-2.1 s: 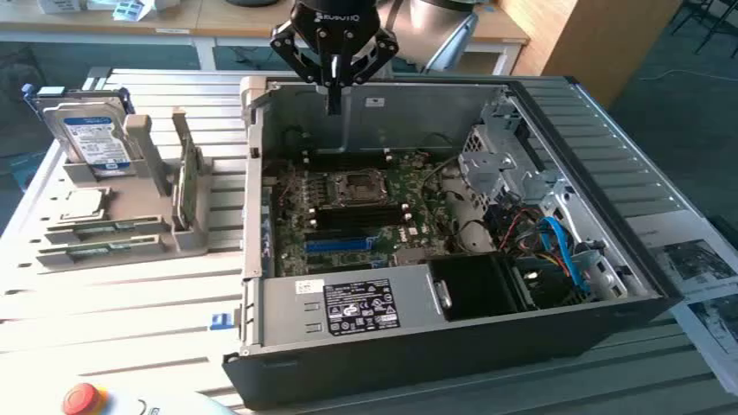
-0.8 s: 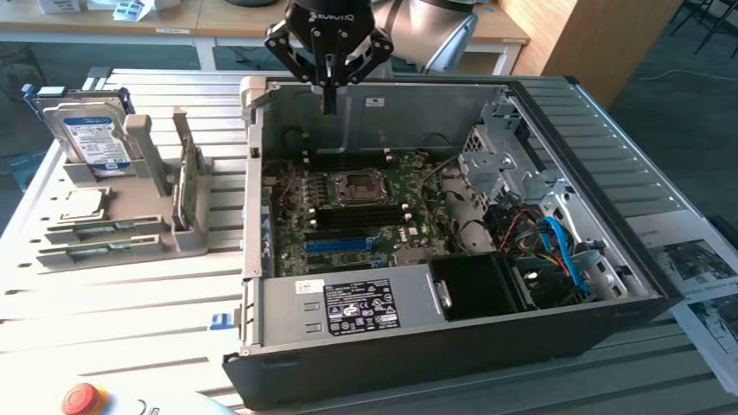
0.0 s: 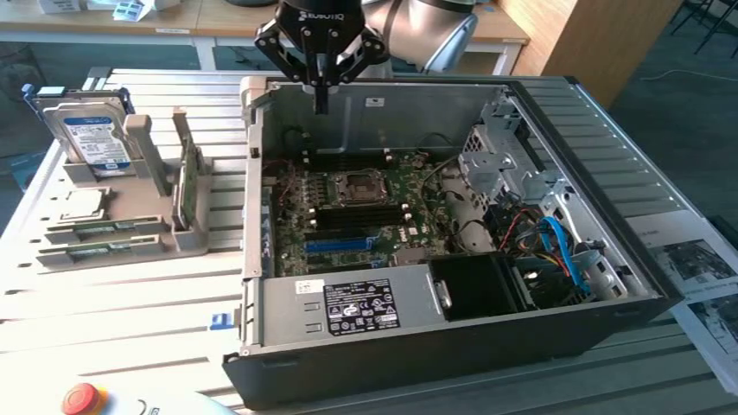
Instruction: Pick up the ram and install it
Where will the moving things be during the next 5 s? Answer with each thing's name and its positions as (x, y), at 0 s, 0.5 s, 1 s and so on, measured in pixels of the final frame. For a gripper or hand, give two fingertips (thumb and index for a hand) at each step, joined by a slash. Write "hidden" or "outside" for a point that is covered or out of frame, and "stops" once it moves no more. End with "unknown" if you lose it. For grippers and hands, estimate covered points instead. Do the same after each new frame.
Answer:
gripper: (318, 110)/(318, 110) (310, 110)/(310, 110) (302, 110)/(301, 110) (293, 109)/(292, 109) (284, 109)/(284, 109) (276, 108)/(276, 108) (267, 108)/(267, 108) (258, 107)/(258, 107) (250, 107)/(250, 107) (241, 106)/(241, 106) (232, 105)/(232, 105)

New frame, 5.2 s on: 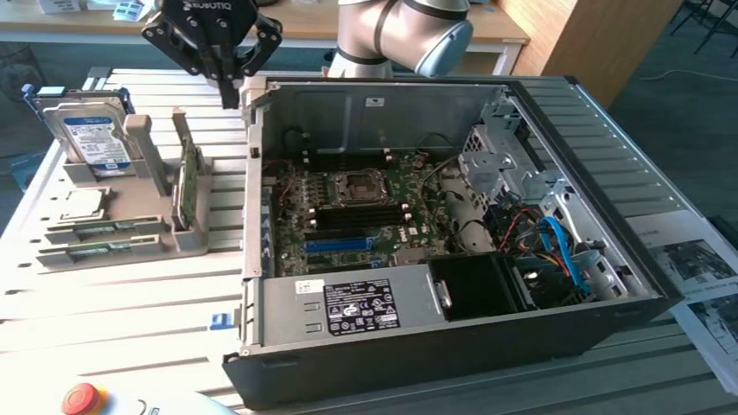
human hand: outside outside outside outside outside outside outside (710, 52)/(718, 61) outside outside (722, 267)/(725, 284)
gripper: (228, 105)/(228, 105) (219, 105)/(219, 105) (209, 104)/(209, 104) (200, 104)/(200, 104) (190, 104)/(190, 104) (180, 103)/(180, 103) (170, 103)/(170, 103) (160, 103)/(160, 103) (151, 102)/(151, 102) (142, 102)/(142, 102) (134, 102)/(134, 102)

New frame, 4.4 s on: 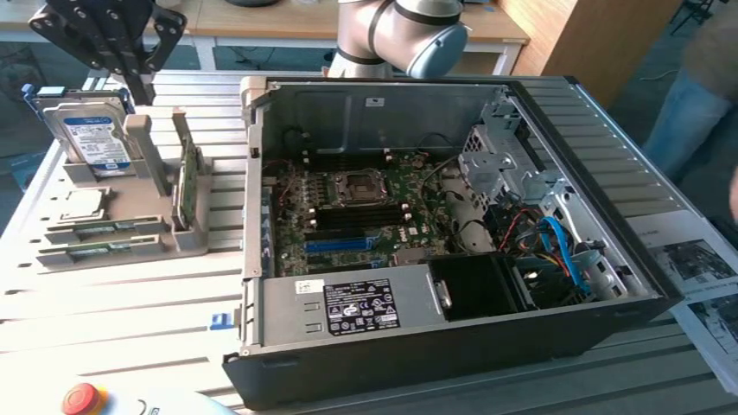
gripper: (144, 102)/(144, 102) (136, 102)/(136, 102) (128, 101)/(128, 101) (121, 100)/(121, 100) (113, 100)/(113, 100) (104, 99)/(104, 99) (95, 99)/(95, 99) (86, 99)/(86, 99) (77, 99)/(77, 99) (68, 98)/(68, 98) (59, 98)/(59, 98)

